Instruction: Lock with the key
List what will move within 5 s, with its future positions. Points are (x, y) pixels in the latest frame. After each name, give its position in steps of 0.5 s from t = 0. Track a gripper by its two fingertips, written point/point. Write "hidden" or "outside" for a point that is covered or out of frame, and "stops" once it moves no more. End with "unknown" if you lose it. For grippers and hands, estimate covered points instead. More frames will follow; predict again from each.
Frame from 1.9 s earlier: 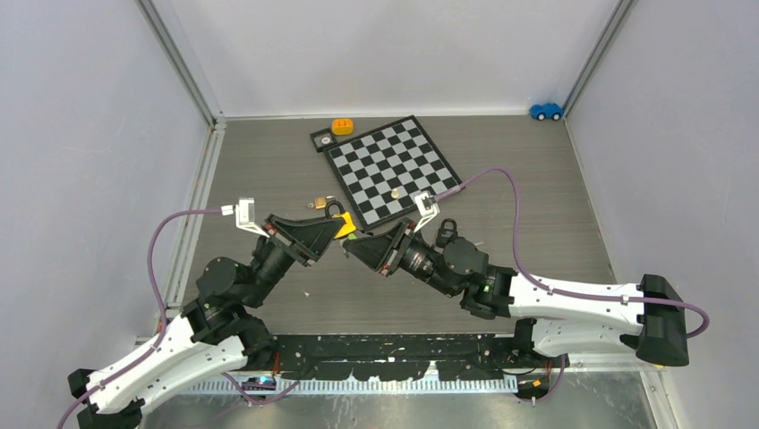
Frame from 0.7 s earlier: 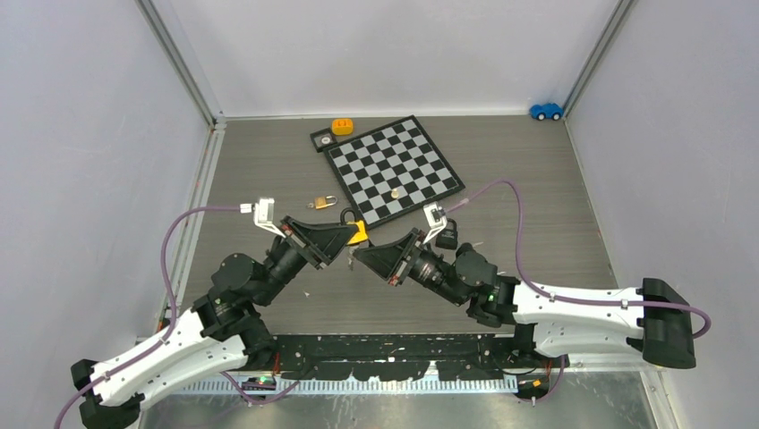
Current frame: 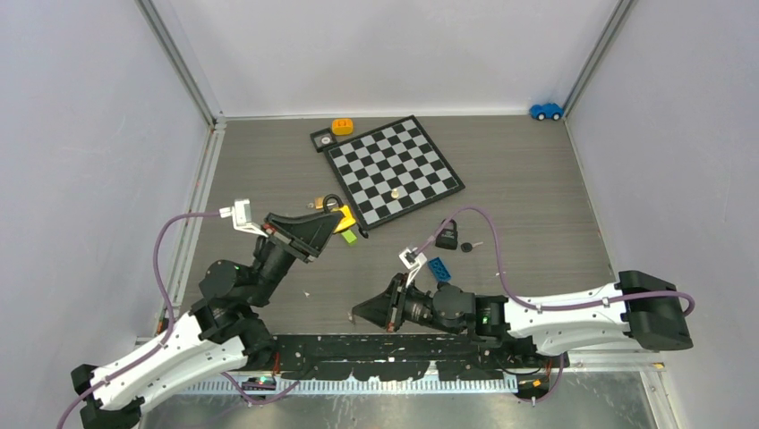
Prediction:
yellow padlock: (340, 214) (333, 219) (363, 251) (373, 277) (375, 288) stops
small silver keys: (352, 316) (382, 304) (412, 301) stops
robot's left gripper: (338, 209)/(341, 210) (329, 213)/(335, 214) (359, 245)/(366, 246) (370, 266)/(377, 268) (369, 273)/(400, 277) (317, 218)/(350, 210) (308, 198)/(339, 197) (315, 187)/(343, 187) (318, 192)/(346, 190) (319, 206)/(346, 204) (315, 205)/(339, 201)
robot's right gripper: (355, 308)/(355, 308) (386, 299)/(386, 299) (408, 283)/(419, 285) (426, 273)/(440, 276) (440, 274)/(454, 278) (442, 274)/(456, 278) stops

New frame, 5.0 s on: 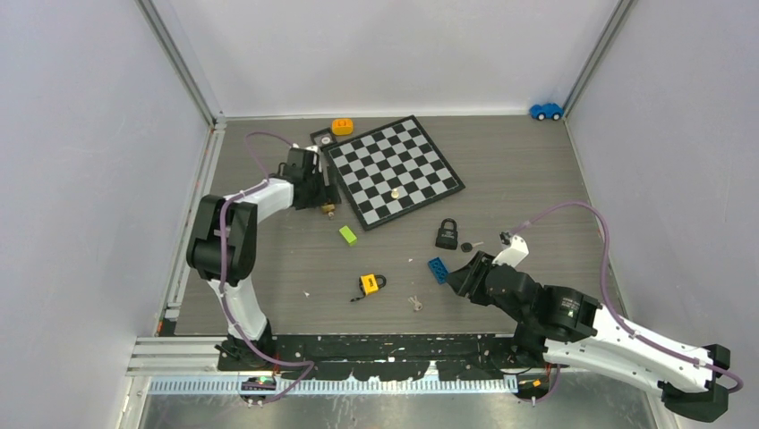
brass padlock: (328, 206) (329, 207) (328, 208) (327, 210) (335, 214) (363, 231) (391, 262) (395, 277) (397, 277) (395, 282) (407, 278)
robot's left gripper: (315, 204)/(340, 200) (316, 209)/(339, 207) (320, 204)/(334, 201) (318, 213)/(329, 211) (330, 207)/(342, 205) (362, 226)/(371, 227) (393, 255)/(394, 259) (400, 272)/(397, 278) stops
robot's right gripper: (448, 278)/(460, 281) (449, 278)/(461, 282) (451, 279)/(463, 283) (452, 280)/(465, 283) (446, 269)/(460, 271) (423, 261)/(435, 257) (418, 253)/(430, 248) (421, 246)/(433, 243) (405, 256)/(418, 261) (399, 265)/(403, 267) (410, 264)/(411, 265)

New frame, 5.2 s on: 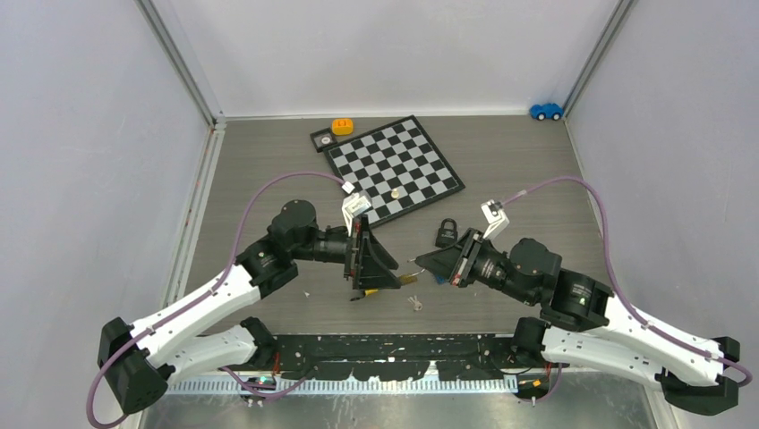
brass padlock: (410, 277) (419, 269) (417, 273) (412, 275) (408, 275) (410, 290) (412, 301) (411, 302) (410, 301) (409, 294) (409, 292)
robot's left gripper: (397, 266)/(400, 283) (390, 257)/(400, 282) (408, 265)/(419, 297) (416, 269)/(422, 286) (419, 281)/(420, 286) (414, 304)/(415, 309) (416, 313)/(416, 318) (415, 316)/(415, 320) (415, 316)/(415, 321) (417, 305)/(414, 330) (415, 303)/(414, 324)
robot's right gripper: (417, 260)/(418, 260) (429, 252)/(430, 252) (427, 254)/(427, 255) (419, 261)/(420, 261) (424, 258)/(428, 260) (444, 271)/(453, 255) (429, 309)/(425, 276) (420, 300)/(419, 290) (420, 298)/(419, 297) (422, 287)/(422, 285) (424, 289)/(424, 287)

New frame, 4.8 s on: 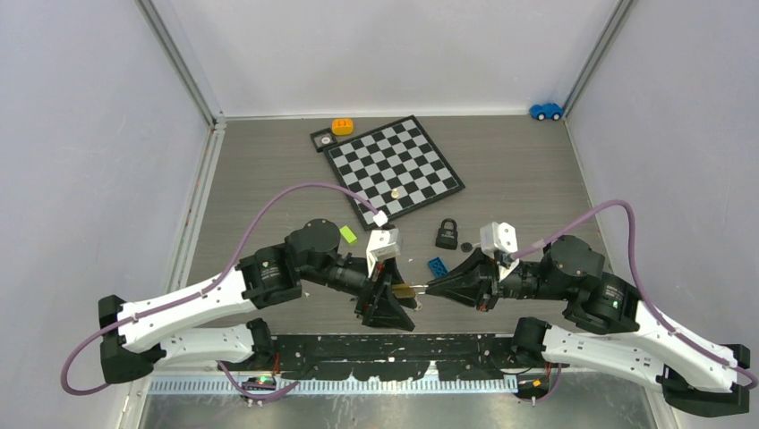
brass padlock: (408, 290) (410, 295) (411, 300) (409, 304) (406, 308) (398, 319) (391, 328) (393, 320) (396, 312) (392, 305) (391, 293)
robot's left gripper: (416, 307)/(414, 326) (413, 297)/(412, 319) (412, 307)/(412, 311) (409, 309)/(409, 314) (405, 316)/(405, 320) (399, 325)/(399, 329) (392, 336)/(392, 340) (397, 319)/(397, 324) (396, 314)/(396, 319) (395, 306)/(395, 310) (393, 300)/(394, 305)
robot's right gripper: (424, 286)/(424, 284) (424, 294)/(424, 293) (425, 295)/(425, 294) (420, 298)/(420, 297) (415, 305)/(415, 304) (403, 316)/(403, 315) (383, 320)/(384, 319) (393, 307)/(393, 306) (395, 305)/(395, 303) (395, 299)/(396, 298) (396, 297)/(396, 296)

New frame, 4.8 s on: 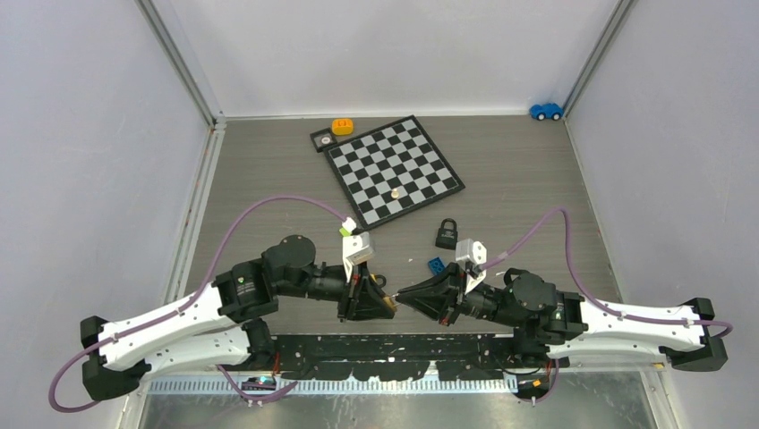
brass padlock: (390, 301) (394, 280) (397, 259) (400, 263) (402, 267) (405, 271) (407, 275) (407, 274) (403, 275) (395, 277) (389, 275)
robot's left gripper: (393, 301)/(394, 306) (394, 279)/(395, 284) (399, 264)/(401, 269) (403, 271)/(404, 275) (406, 277)/(407, 281) (406, 278)/(408, 282) (408, 281)/(409, 285) (409, 280)/(410, 284) (404, 277)/(405, 281) (397, 280)/(398, 285) (390, 278)/(391, 283)
robot's right gripper: (395, 298)/(396, 297) (398, 316)/(401, 304) (419, 302)/(425, 282) (410, 272)/(423, 250) (416, 260)/(427, 243) (412, 268)/(422, 250) (412, 267)/(421, 251) (413, 263)/(414, 261) (409, 267)/(410, 266) (402, 270)/(402, 269) (397, 274)/(397, 274)

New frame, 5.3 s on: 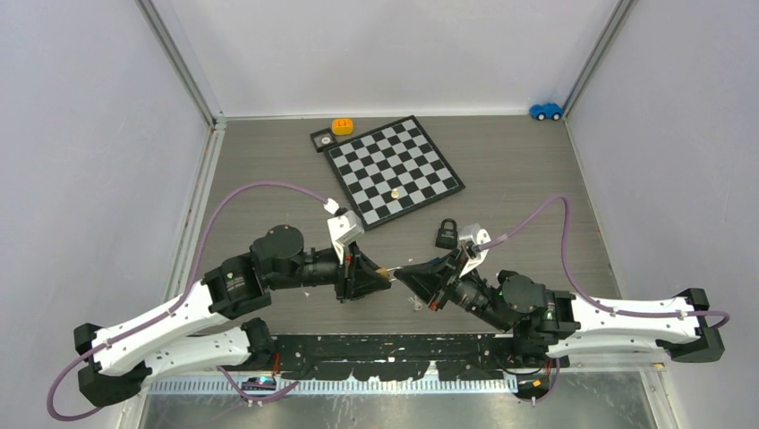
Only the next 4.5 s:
brass padlock: (387, 273) (382, 269) (381, 269) (382, 273) (399, 283) (415, 286) (419, 289) (420, 291) (421, 292) (457, 259)
robot's left gripper: (388, 274)/(390, 279) (389, 274)/(391, 278) (387, 274)/(389, 278) (384, 278)/(386, 282) (408, 265)/(411, 298) (398, 270)/(401, 301) (397, 276)/(398, 300) (406, 286)/(406, 296) (407, 290)/(407, 292) (395, 297)/(395, 298)
robot's right gripper: (395, 272)/(395, 271) (390, 270)/(390, 269) (384, 270)/(385, 269) (384, 273)/(384, 272) (400, 284)/(400, 283) (421, 285)/(421, 285) (431, 289)/(432, 288) (430, 289)/(430, 289) (431, 287)/(431, 286) (466, 259)/(466, 259)

